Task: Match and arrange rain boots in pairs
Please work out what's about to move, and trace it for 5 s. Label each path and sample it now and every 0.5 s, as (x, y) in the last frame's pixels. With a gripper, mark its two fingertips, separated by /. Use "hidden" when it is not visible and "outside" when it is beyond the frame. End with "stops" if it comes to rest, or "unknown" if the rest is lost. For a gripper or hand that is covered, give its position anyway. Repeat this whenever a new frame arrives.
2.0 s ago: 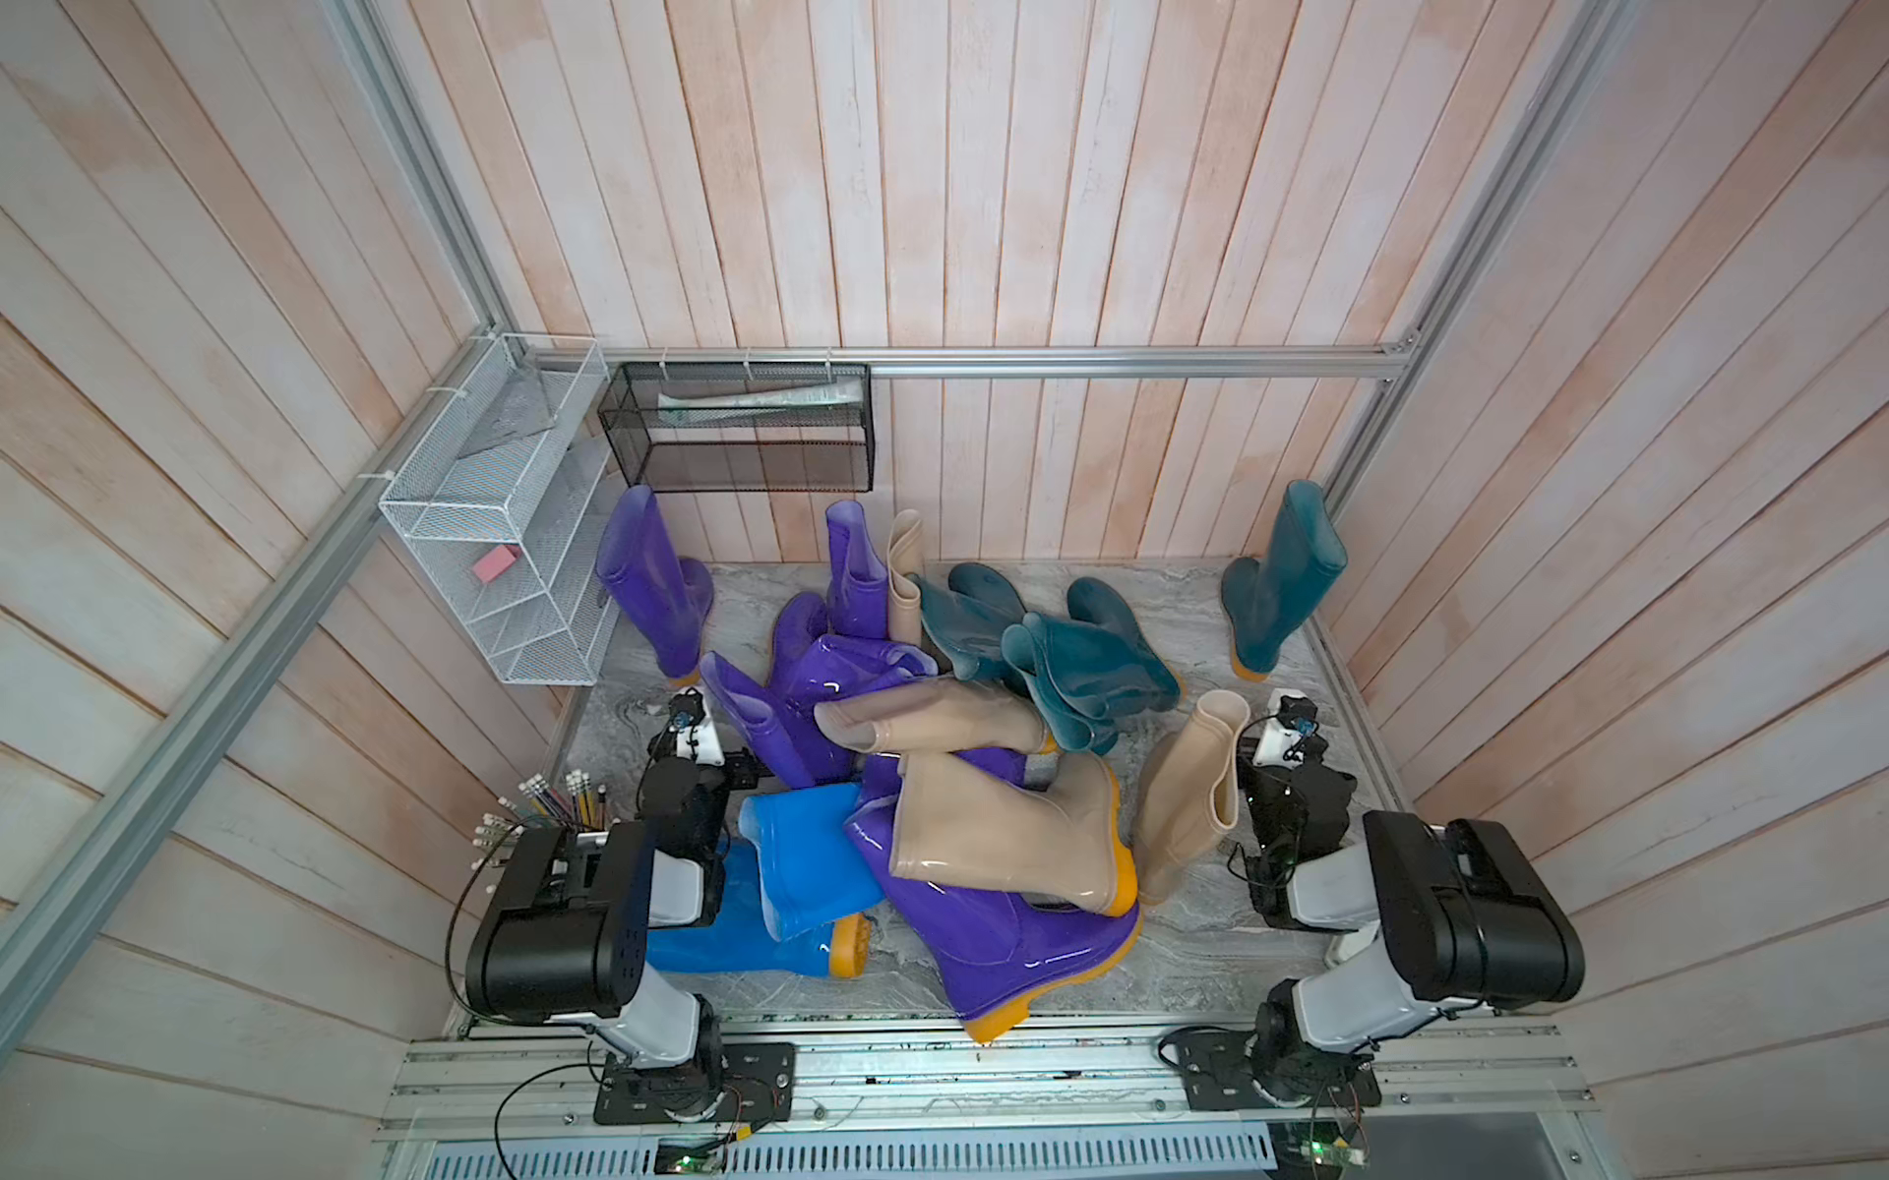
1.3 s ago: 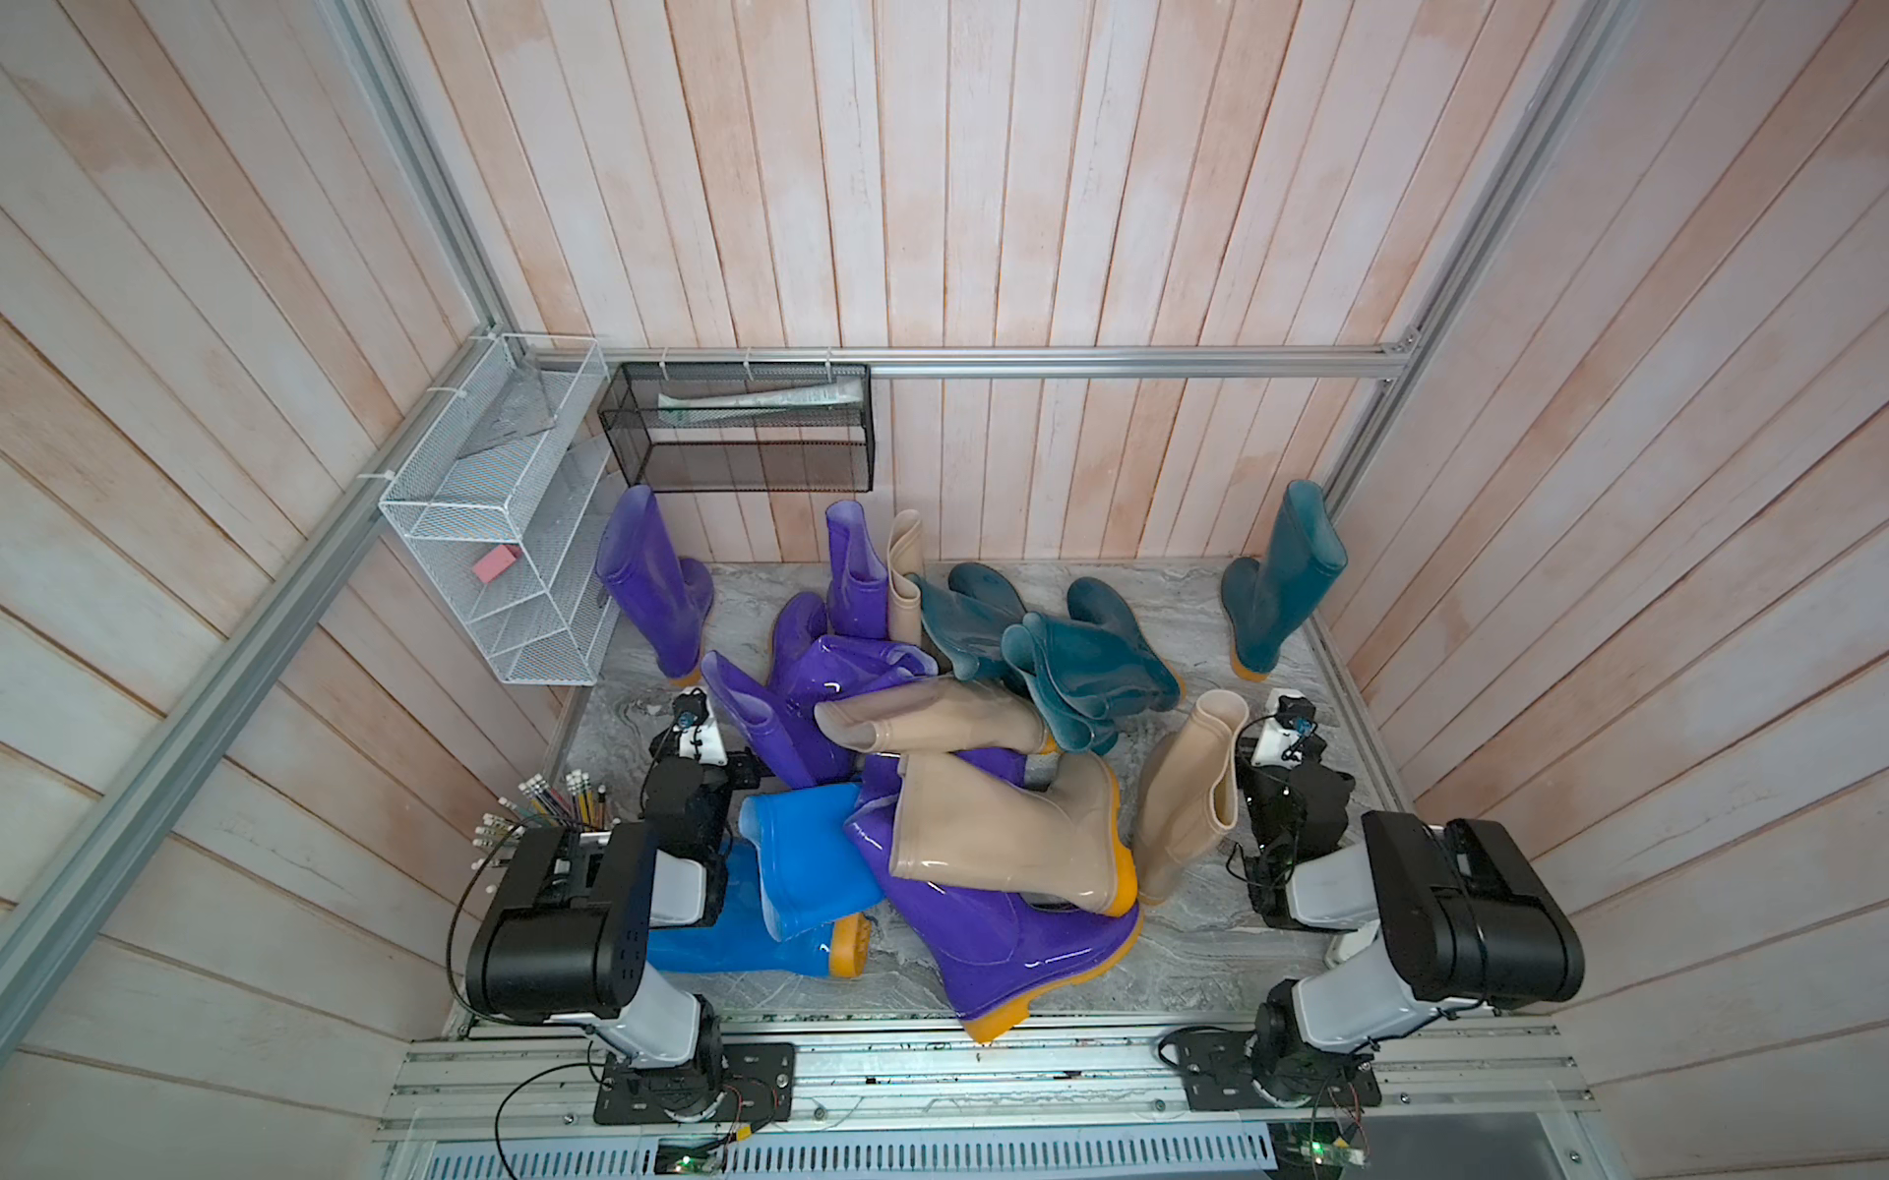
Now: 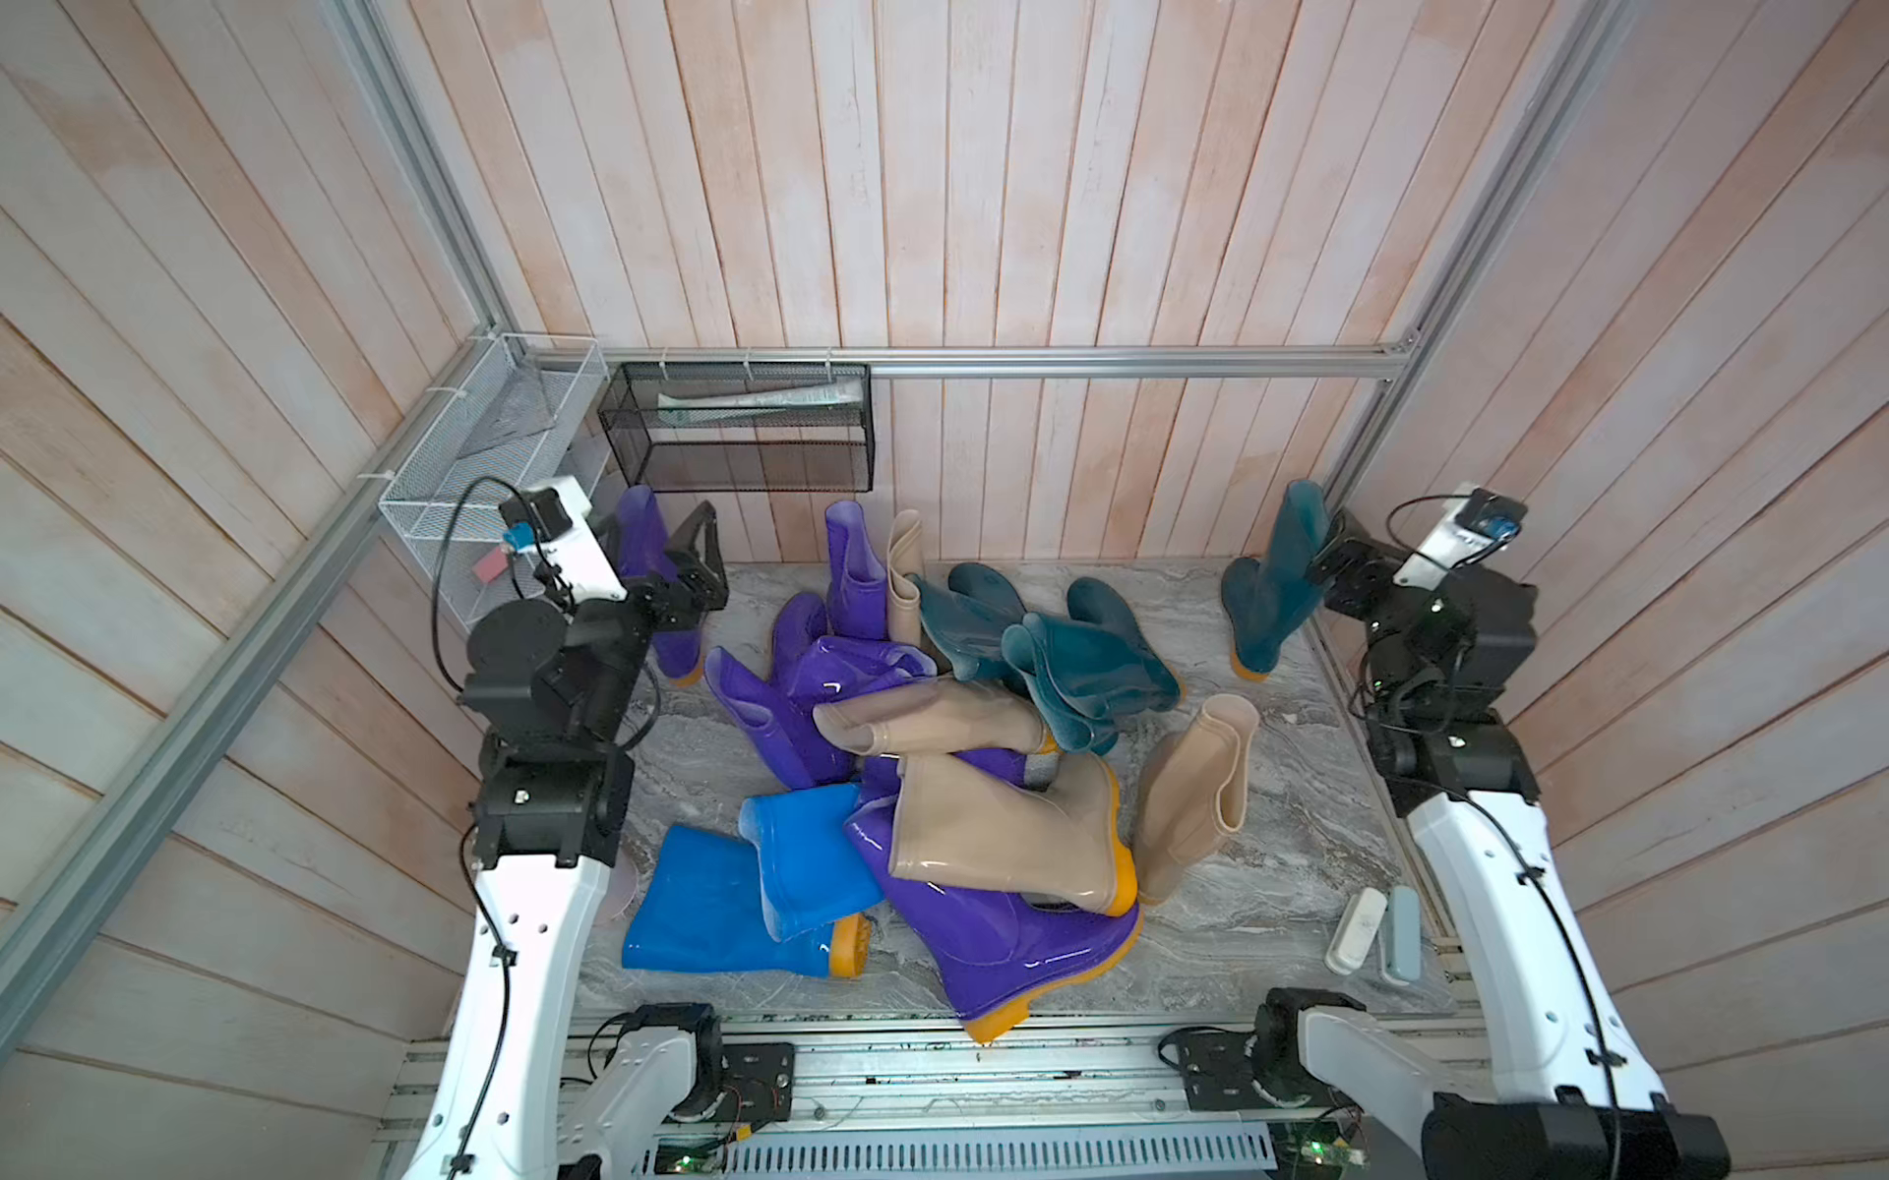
robot's left gripper: (624, 515)/(713, 506) (735, 585)/(760, 558) (795, 530)/(837, 514) (816, 589)/(861, 579) (813, 584)/(854, 574) (809, 581)/(845, 570) (818, 585)/(853, 574) (836, 589)/(872, 580) (835, 588)/(872, 580) (835, 588)/(872, 580) (876, 599)/(911, 595)
robot's right gripper: (1344, 511)/(1435, 544) (1313, 524)/(1357, 549) (1125, 541)/(1185, 532) (1071, 622)/(1126, 596) (1047, 677)/(1097, 646) (1059, 670)/(1094, 651) (1102, 608)/(1148, 594) (1038, 614)/(1091, 593) (1091, 593)/(1131, 582) (1062, 592)/(1113, 575) (1041, 631)/(1092, 611)

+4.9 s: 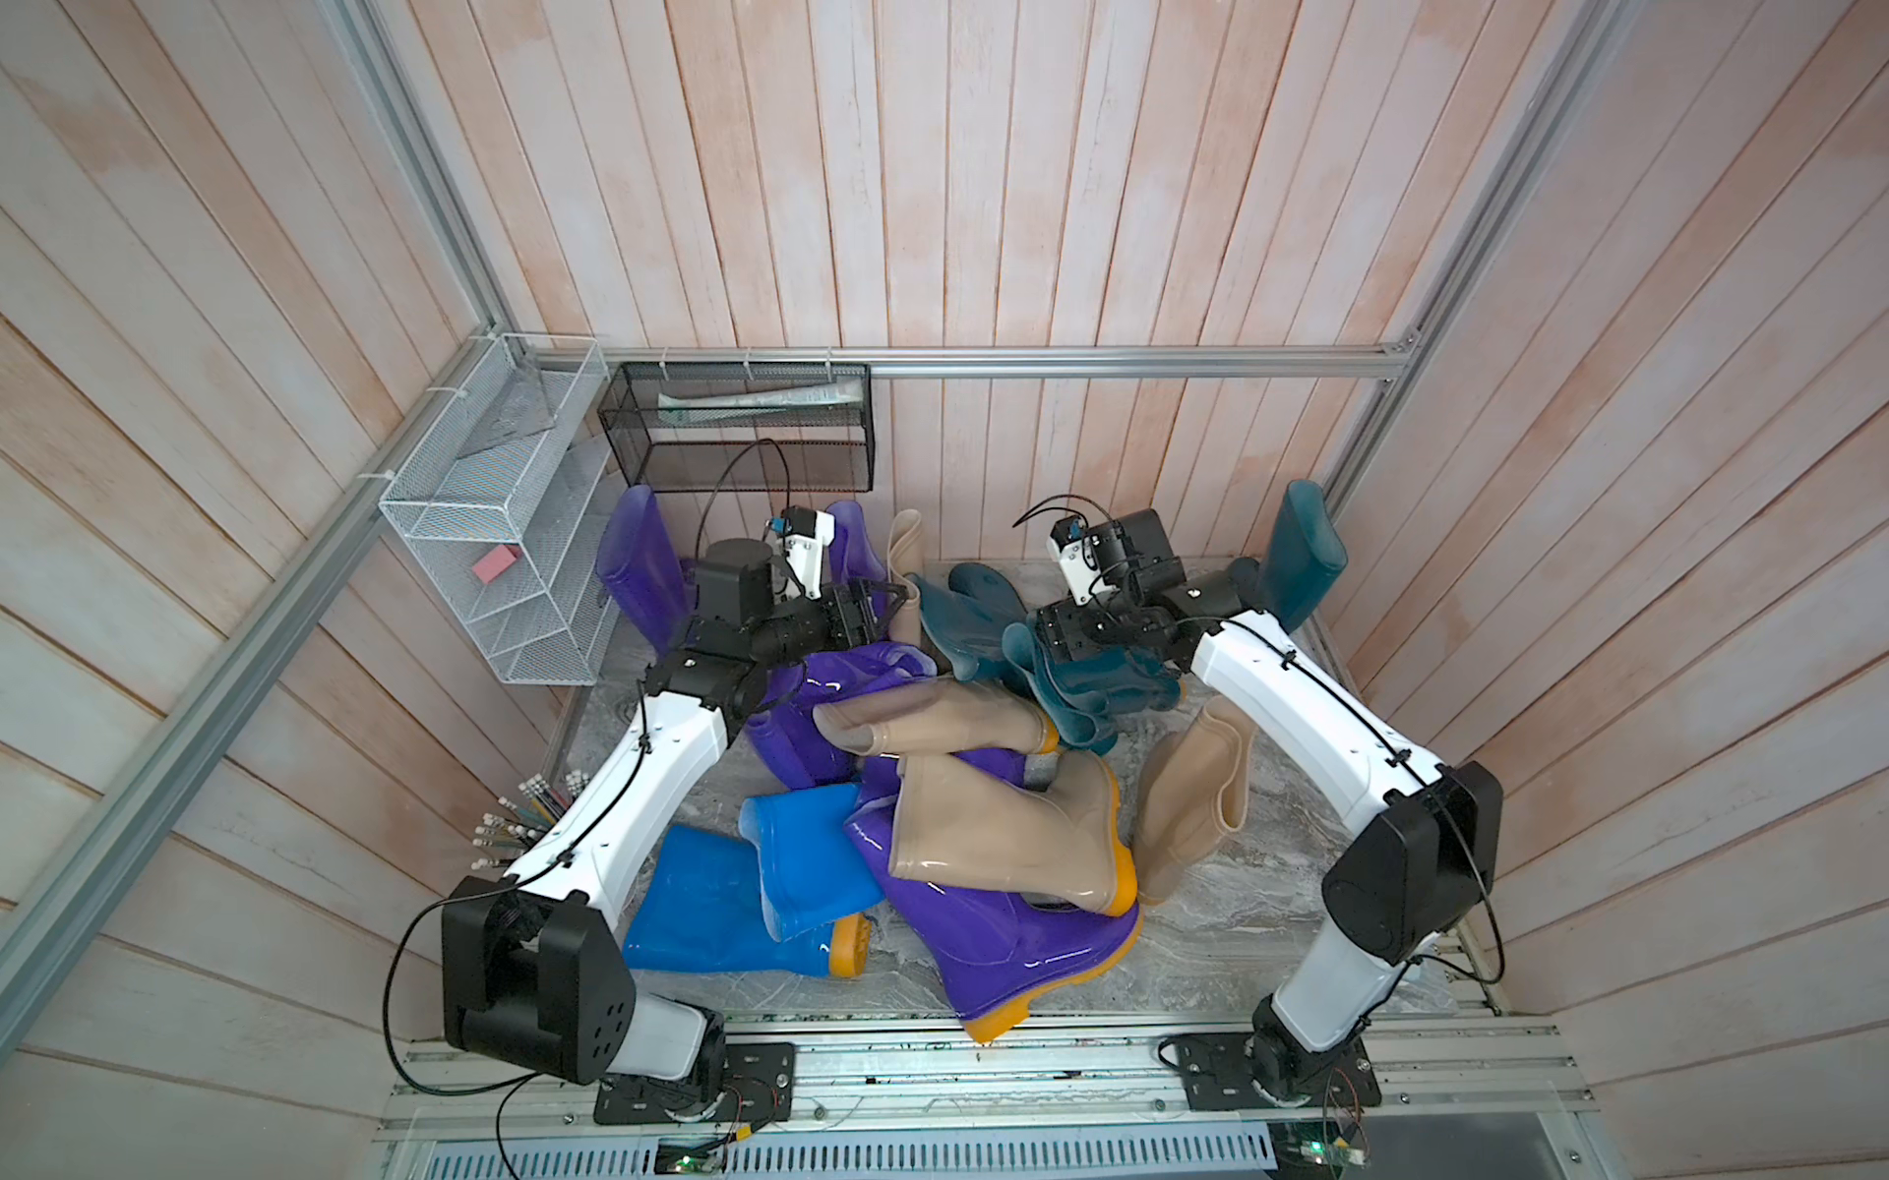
dark teal rain boot: (1107, 652) (1122, 637) (1166, 616) (1169, 614) (1169, 611) (1169, 608) (1187, 597) (1204, 587) (1217, 582) stops
robot's left gripper: (871, 598)/(906, 593) (875, 598)/(910, 596) (874, 600)/(910, 598) (896, 604)/(930, 605) (918, 613)/(951, 616) (916, 610)/(949, 614) (914, 608)/(948, 612) (914, 607)/(947, 612) (913, 607)/(947, 611) (913, 607)/(947, 612) (891, 603)/(934, 609)
robot's right gripper: (1038, 631)/(1089, 611) (1086, 601)/(1136, 588) (1153, 536)/(1207, 532) (1167, 556)/(1245, 543) (1171, 594)/(1227, 582) (1207, 567)/(1210, 567) (1227, 535)/(1231, 535) (1240, 542)/(1244, 543) (1258, 543)/(1262, 544) (1247, 537)/(1279, 544) (1179, 520)/(1238, 523)

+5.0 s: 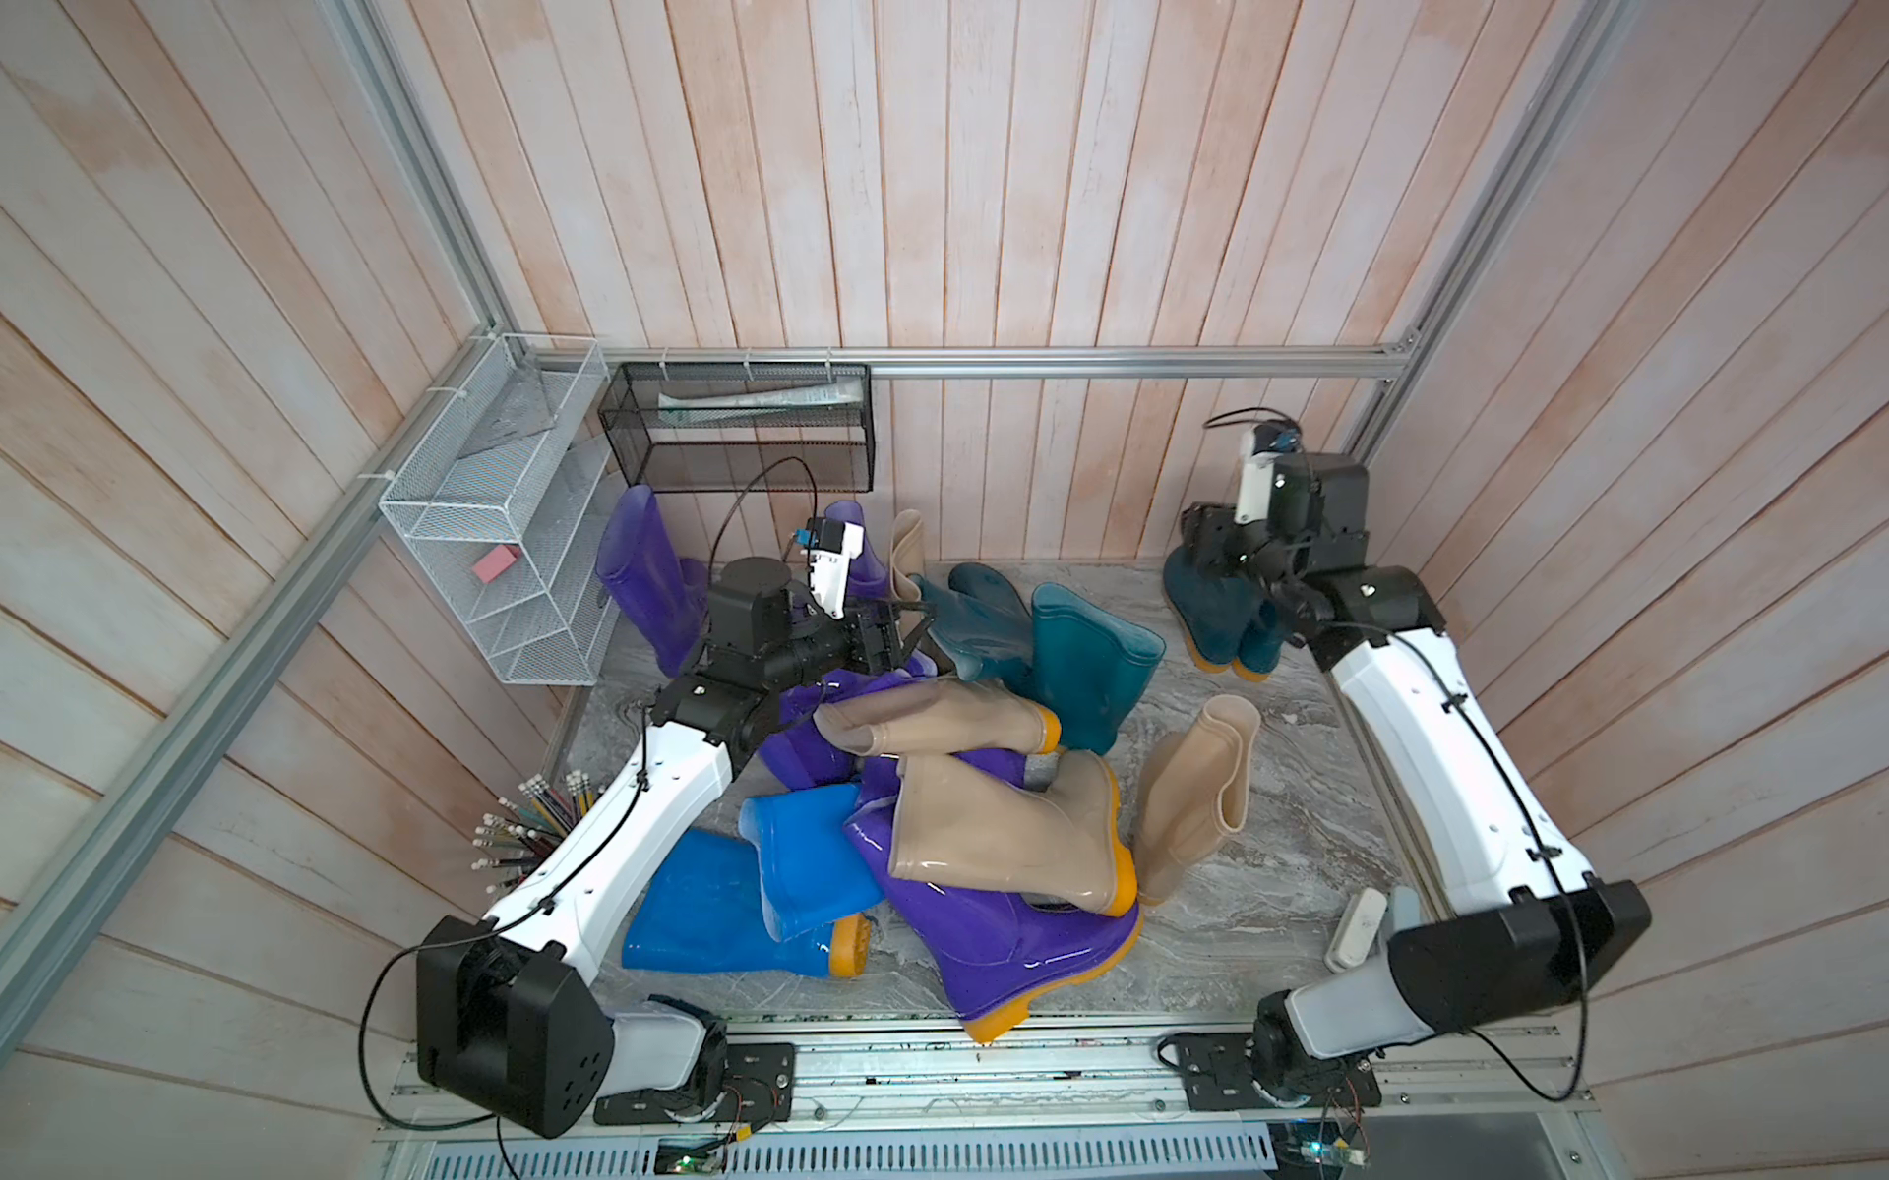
teal rain boot: (1086, 667) (1083, 667) (1110, 652) (1138, 637) (1153, 633) (1151, 651) (1162, 654) (1186, 642) stops
teal rain boot: (977, 625) (977, 625) (999, 631) (1020, 637) (1030, 645) (1027, 649) (1027, 649) (1030, 649) (1030, 649) (1038, 641) (1059, 589)
robot's left gripper: (891, 604)/(934, 609) (744, 573)/(811, 551) (816, 589)/(863, 581) stops
robot's right gripper: (1179, 520)/(1238, 522) (1081, 624)/(1146, 598) (1083, 652)/(1140, 625) (1133, 610)/(1137, 609) (1165, 558)/(1169, 557) (1162, 616)/(1171, 614) (1163, 599)/(1218, 592) (1054, 620)/(1108, 595) (997, 683)/(1046, 652) (1024, 650)/(1025, 649) (1074, 514)/(1081, 513)

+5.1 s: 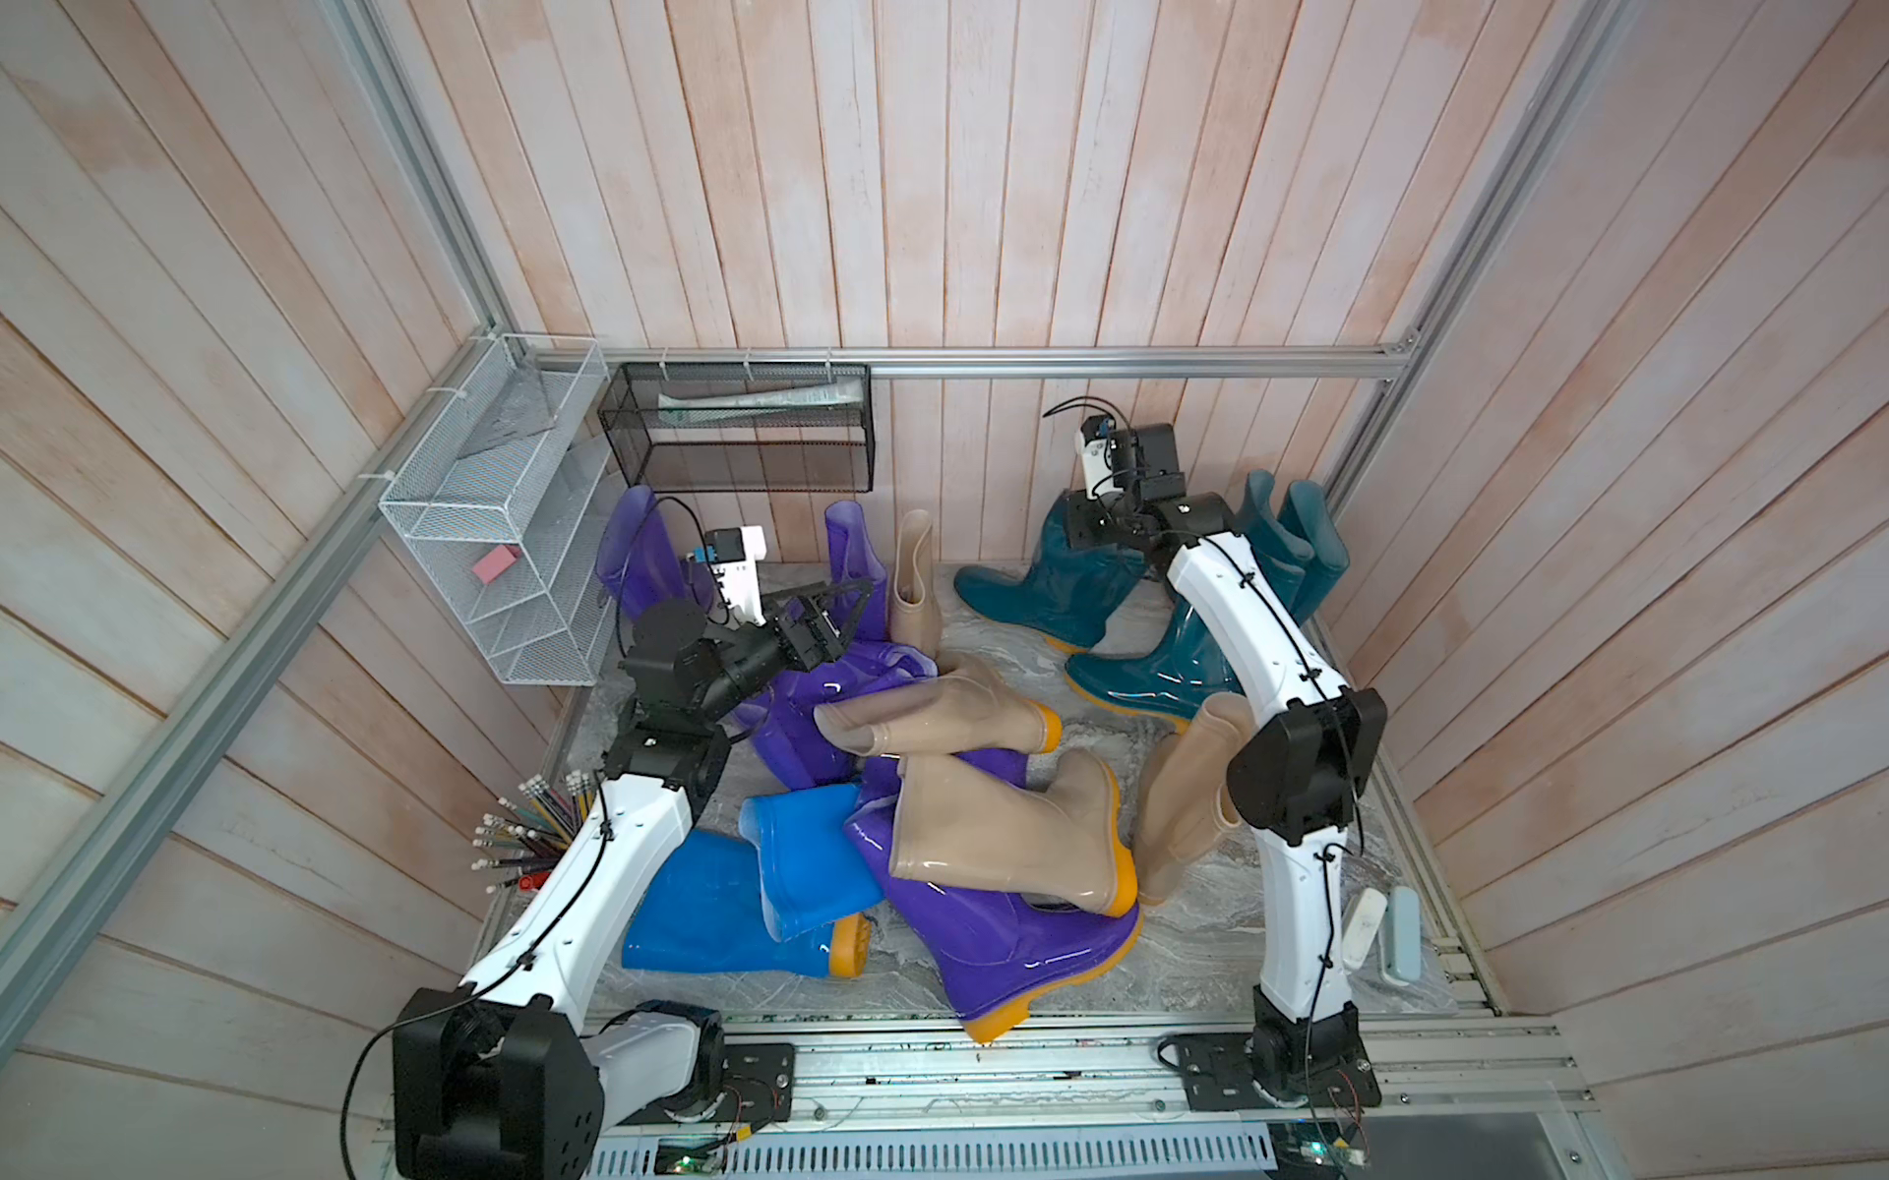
teal rain boot: (1063, 581) (1059, 572) (1057, 572) (1069, 567) (1111, 550) (1116, 551) (1116, 552) (1116, 552) (1116, 552) (1107, 552) (1099, 555)
robot's left gripper: (826, 586)/(869, 584) (827, 587)/(870, 585) (842, 593)/(880, 592) (847, 593)/(883, 594) (847, 593)/(883, 594) (847, 593)/(883, 594) (884, 604)/(916, 611) (915, 621)/(945, 631) stops
robot's right gripper: (1062, 512)/(1081, 509) (1069, 507)/(1126, 495) (1090, 536)/(1146, 512) (1105, 517)/(1107, 516) (1153, 480)/(1156, 480) (1127, 503)/(1161, 500) (1271, 526)/(1336, 540) (1276, 584)/(1328, 607) (1246, 575)/(1284, 588) (1239, 576)/(1242, 577) (1247, 579)/(1249, 579)

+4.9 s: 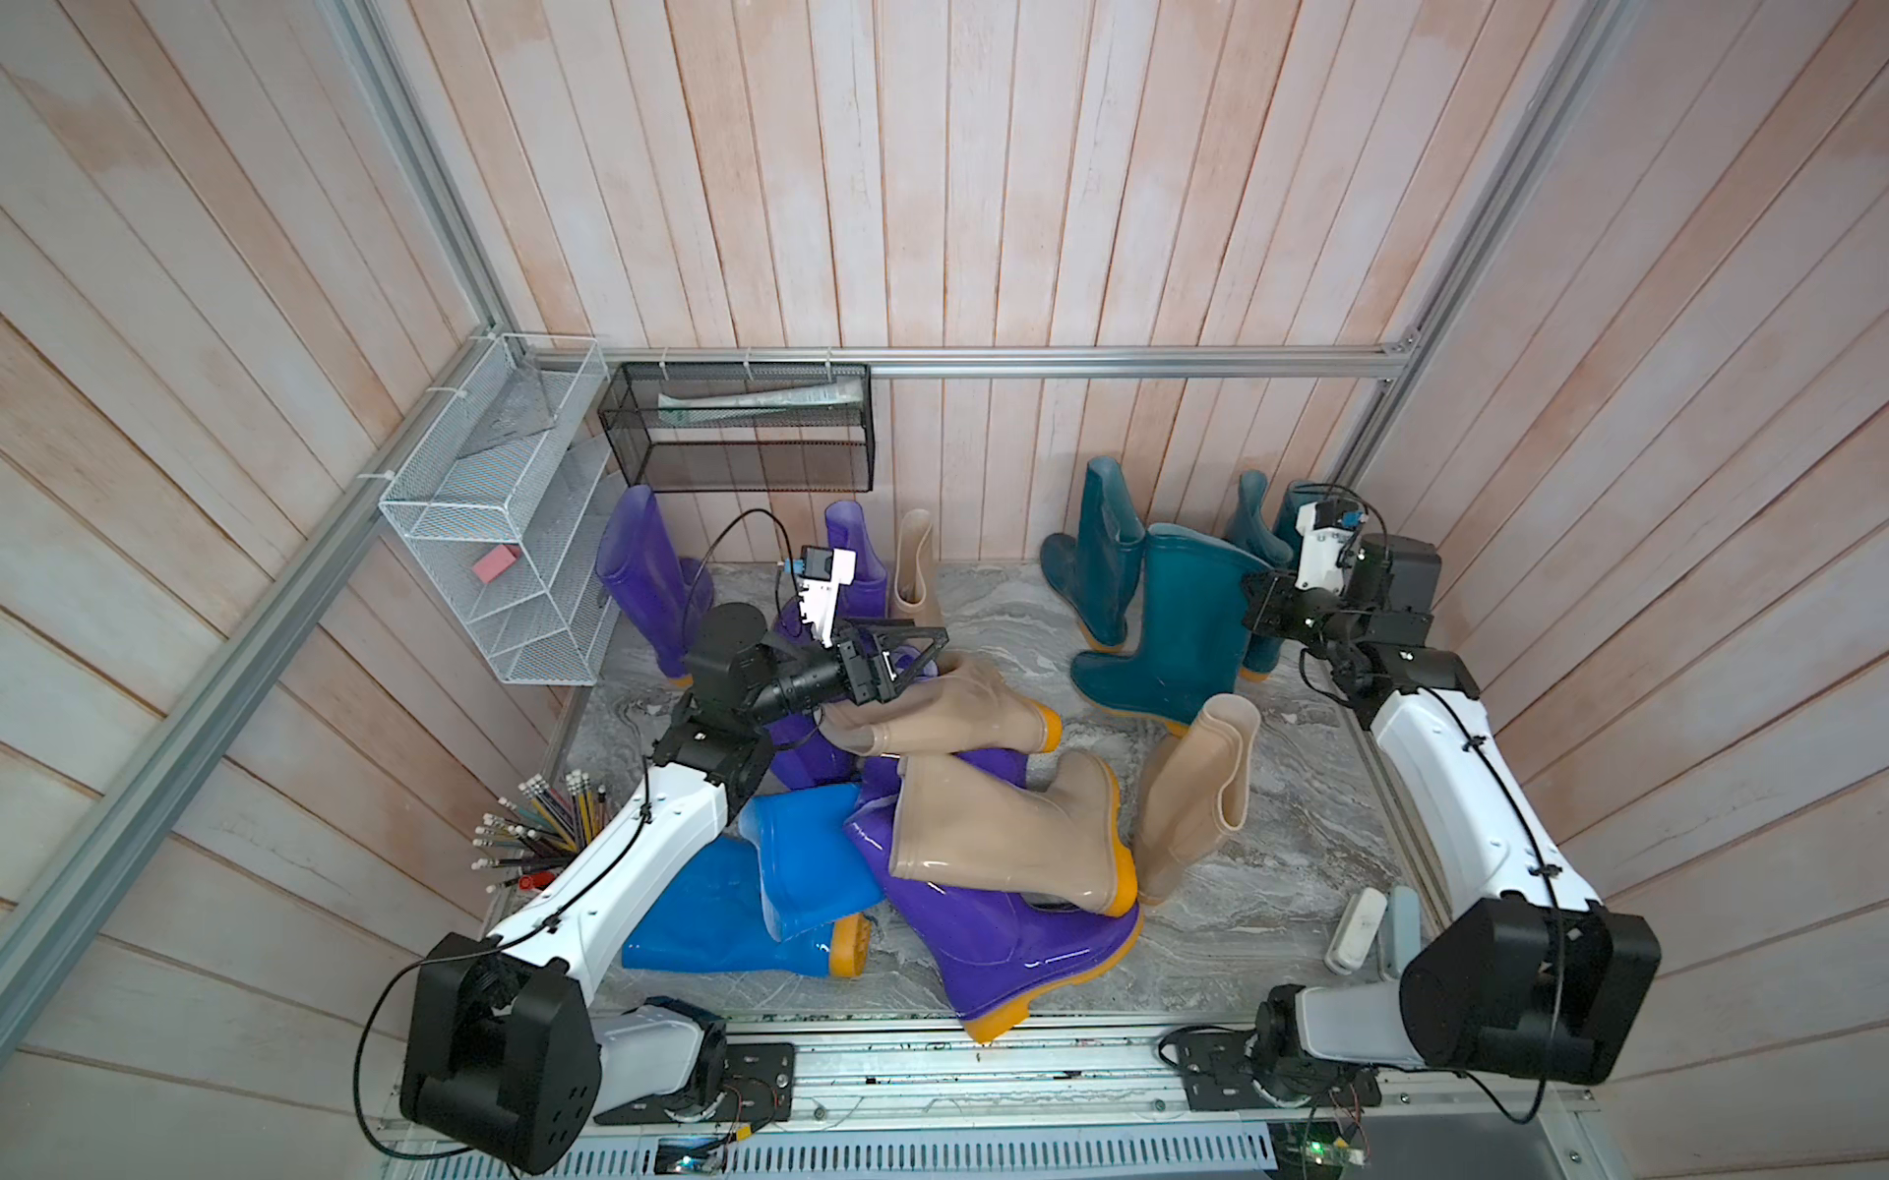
teal rain boot: (1175, 631) (1206, 610) (1186, 593) (1105, 590) (1056, 545) (1041, 572) stops
teal rain boot: (1098, 555) (1106, 555) (1107, 555) (1109, 555) (1117, 557) (1119, 558) (1119, 558) (1125, 559) (1135, 562) (1159, 568) (1169, 575)
robot's right gripper: (1243, 579)/(1247, 579) (1260, 561)/(1263, 562) (1244, 527)/(1248, 527) (1143, 520)/(1146, 520) (1072, 466)/(1075, 466) (1055, 549)/(1073, 551) (1113, 467)/(1168, 465) (1109, 512)/(1160, 506) (1151, 520)/(1154, 519) (1203, 524)/(1206, 525) (1212, 535)/(1215, 536)

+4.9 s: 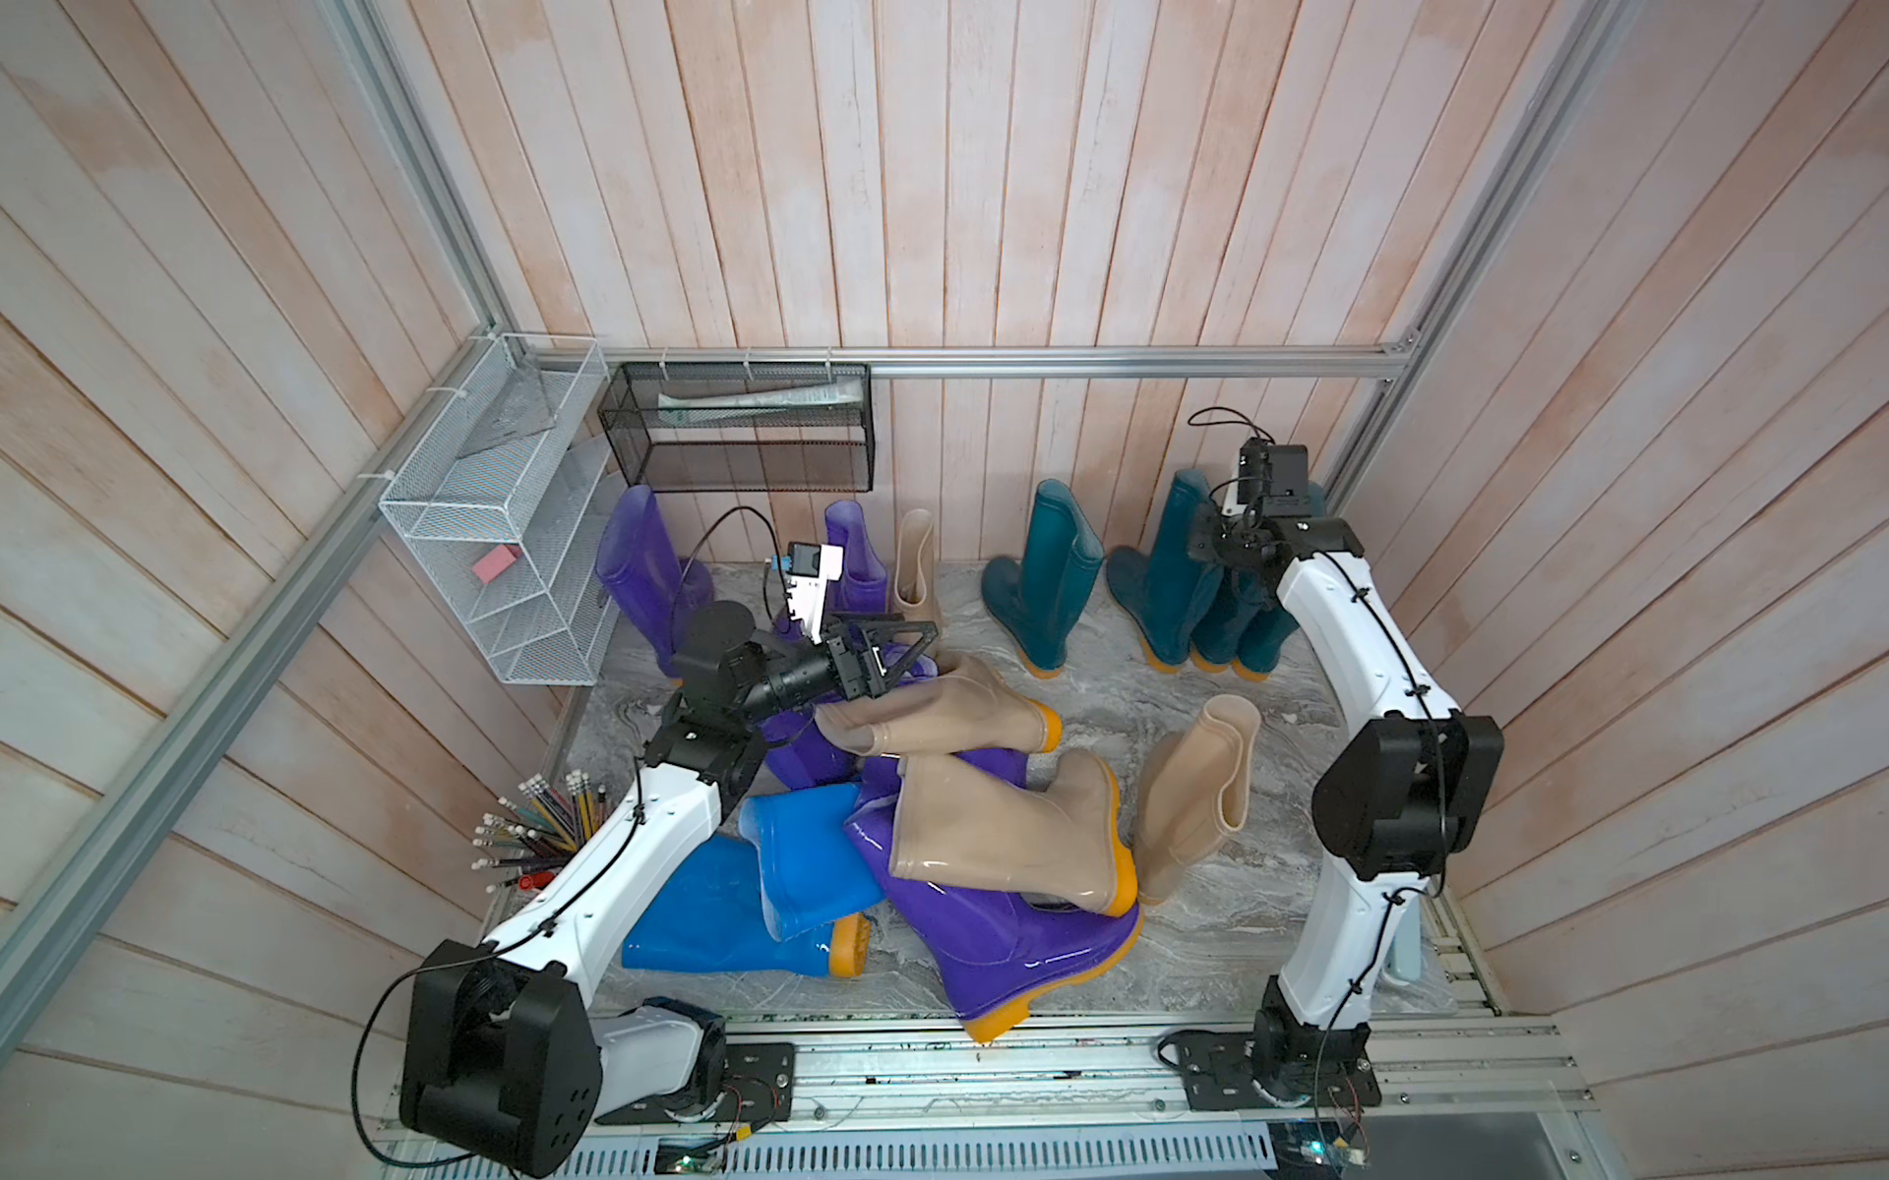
teal rain boot: (1042, 581) (1042, 581) (1042, 581) (1045, 581) (1068, 578) (1117, 576) stops
robot's left gripper: (903, 619)/(934, 629) (903, 618)/(934, 629) (902, 618)/(934, 629) (896, 616)/(931, 627) (891, 613)/(926, 623) (891, 613)/(926, 623) (891, 614)/(927, 624) (866, 598)/(905, 608) (857, 593)/(896, 601) (902, 620)/(942, 637) (904, 622)/(944, 639)
robot's right gripper: (1210, 534)/(1213, 535) (1197, 532)/(1222, 536) (1138, 488)/(1192, 487) (1042, 533)/(1081, 528) (1109, 520)/(1112, 520) (1154, 521)/(1157, 521) (1146, 524)/(1158, 525) (1123, 475)/(1171, 475) (1116, 535)/(1170, 534) (1230, 626)/(1304, 639) (1199, 736)/(1264, 750)

